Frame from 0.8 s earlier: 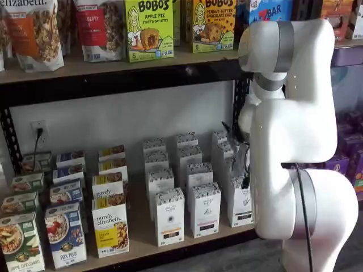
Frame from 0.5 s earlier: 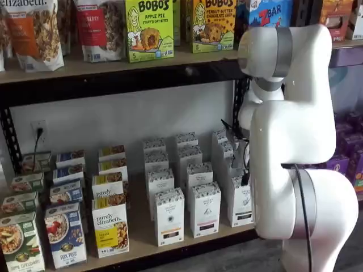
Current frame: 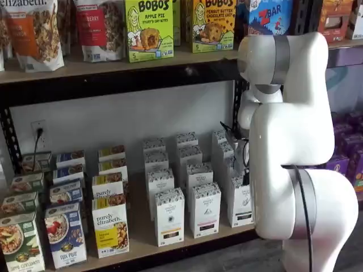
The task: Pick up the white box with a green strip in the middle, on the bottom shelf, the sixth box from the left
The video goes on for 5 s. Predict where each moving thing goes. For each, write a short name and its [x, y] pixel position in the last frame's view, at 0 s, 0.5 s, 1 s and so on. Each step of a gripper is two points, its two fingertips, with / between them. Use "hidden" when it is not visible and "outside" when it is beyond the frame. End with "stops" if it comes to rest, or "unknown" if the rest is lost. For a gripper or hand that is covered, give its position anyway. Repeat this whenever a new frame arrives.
white box with green strip: [241, 201] [241, 201] [241, 201] [241, 201] [241, 201] [241, 201] [241, 201] [242, 201] [242, 203] [243, 208] [244, 211]
robot gripper: [246, 185]/[240, 174] [246, 188]/[239, 176] [245, 191]/[239, 180] [245, 195]/[238, 183] [245, 197]/[238, 186] [244, 198]/[239, 188] [243, 198]/[239, 189] [242, 197]/[239, 189] [242, 199]/[239, 190] [243, 201]/[240, 193] [244, 203]/[241, 194]

